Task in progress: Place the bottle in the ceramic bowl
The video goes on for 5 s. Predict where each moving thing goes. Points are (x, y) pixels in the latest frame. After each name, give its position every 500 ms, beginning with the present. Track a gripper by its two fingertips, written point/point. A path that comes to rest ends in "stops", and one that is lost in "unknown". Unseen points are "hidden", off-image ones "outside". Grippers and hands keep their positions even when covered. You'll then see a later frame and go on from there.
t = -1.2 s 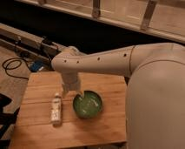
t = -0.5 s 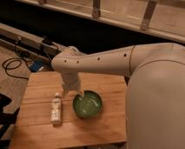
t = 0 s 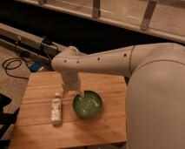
robot's right gripper: (65, 98)/(83, 96) (65, 98)/(83, 96) (65, 98)/(83, 96) (58, 98)/(76, 95) (57, 98)/(75, 95) (55, 102)/(72, 99) (49, 108)/(66, 104) (47, 109)/(65, 105) (49, 111)/(65, 106) (49, 113)/(65, 109) (52, 114)/(60, 111)

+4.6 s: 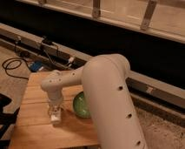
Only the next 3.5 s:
small white plastic bottle: (56, 110) (54, 107) (56, 102) (60, 99) (76, 100) (83, 101) (84, 102) (84, 104)
robot's right gripper: (49, 114)/(65, 109) (52, 113)/(59, 111) (53, 109)/(54, 108) (60, 100)/(61, 100) (76, 100)/(77, 100) (80, 101)/(86, 100) (74, 101)/(92, 100) (73, 101)/(93, 99)

